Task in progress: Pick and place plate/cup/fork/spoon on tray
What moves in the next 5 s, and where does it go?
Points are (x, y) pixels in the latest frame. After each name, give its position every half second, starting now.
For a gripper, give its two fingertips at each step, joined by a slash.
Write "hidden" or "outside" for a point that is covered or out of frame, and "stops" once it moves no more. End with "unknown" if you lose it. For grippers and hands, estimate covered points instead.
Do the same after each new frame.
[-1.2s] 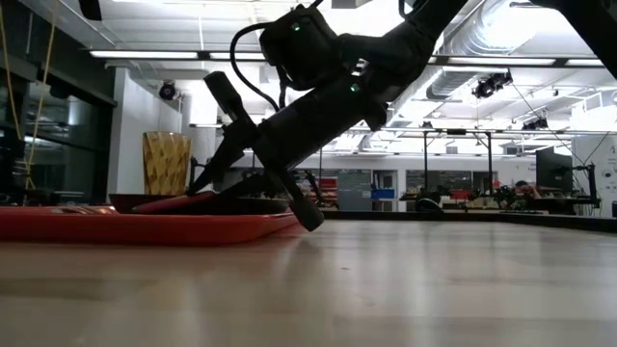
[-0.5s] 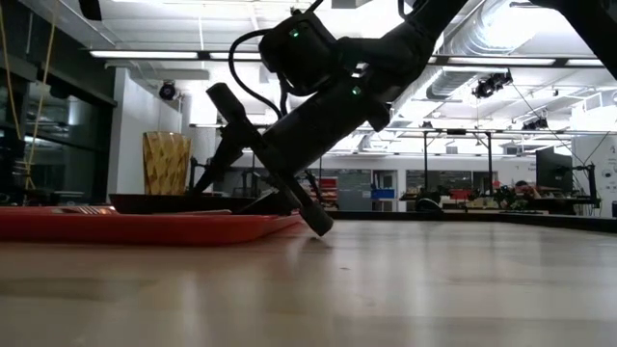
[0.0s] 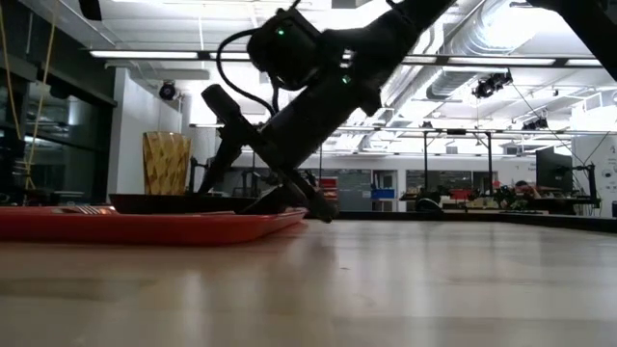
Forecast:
robot's left gripper: outside outside outside outside outside outside outside outside (140, 50)/(140, 50) (144, 73)/(144, 73) (144, 74)/(144, 73)
robot's right gripper: (199, 201)/(225, 228) (216, 186)/(246, 205) (340, 133)/(361, 147) (383, 60)/(396, 87) (377, 47)/(388, 75) (377, 49)/(387, 77) (377, 48)/(387, 76) (377, 46)/(387, 74) (378, 27)/(385, 59) (457, 28)/(456, 31) (498, 21)/(498, 21)

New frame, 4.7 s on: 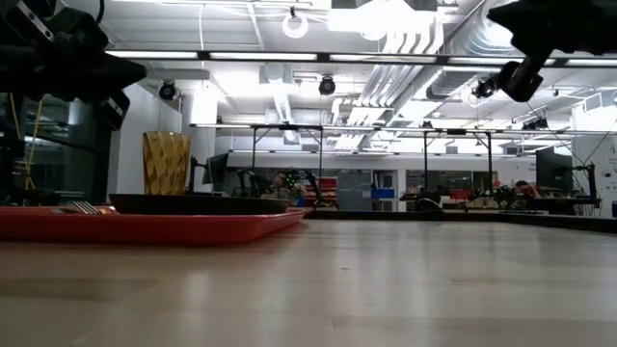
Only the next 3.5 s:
robot's right gripper: (487, 18)/(487, 19) (499, 37)/(499, 37) (492, 103)/(492, 103) stops

